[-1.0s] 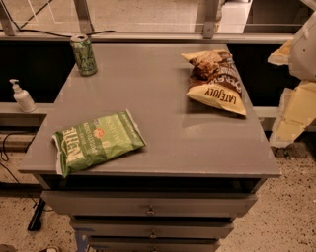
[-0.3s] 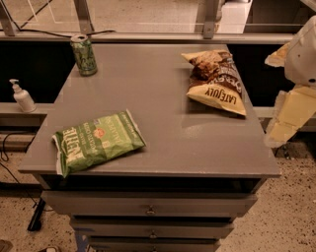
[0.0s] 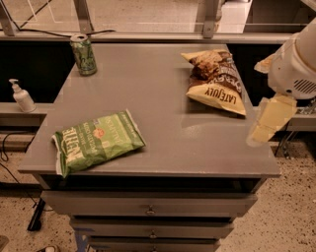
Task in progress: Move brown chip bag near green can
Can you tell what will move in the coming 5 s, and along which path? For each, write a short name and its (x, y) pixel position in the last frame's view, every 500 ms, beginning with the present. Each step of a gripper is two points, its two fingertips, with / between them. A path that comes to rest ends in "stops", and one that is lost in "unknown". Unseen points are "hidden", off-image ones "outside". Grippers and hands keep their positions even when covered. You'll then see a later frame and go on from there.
brown chip bag: (215, 81) (215, 81) (216, 81) (218, 80) (220, 79) (216, 75) (213, 74) (199, 74) (162, 70) (134, 70) (115, 70)
robot gripper: (253, 144)/(256, 68) (225, 128)/(233, 66) (210, 114)/(219, 68) (202, 100)/(209, 71) (195, 87)/(199, 74) (193, 76)/(197, 65) (191, 72)/(194, 63) (177, 71)/(180, 62) (141, 66)/(143, 57) (113, 68)/(115, 58) (94, 73)/(96, 62)

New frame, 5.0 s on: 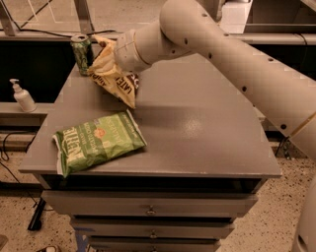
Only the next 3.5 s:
brown chip bag: (115, 70) (109, 70) stops
robot gripper: (94, 73)/(96, 62) (88, 74)/(90, 64) (86, 76)/(89, 65) (89, 78)/(90, 64) (96, 89)/(89, 55) (109, 95)/(97, 39) (130, 84)/(119, 17) (164, 54)/(157, 4)

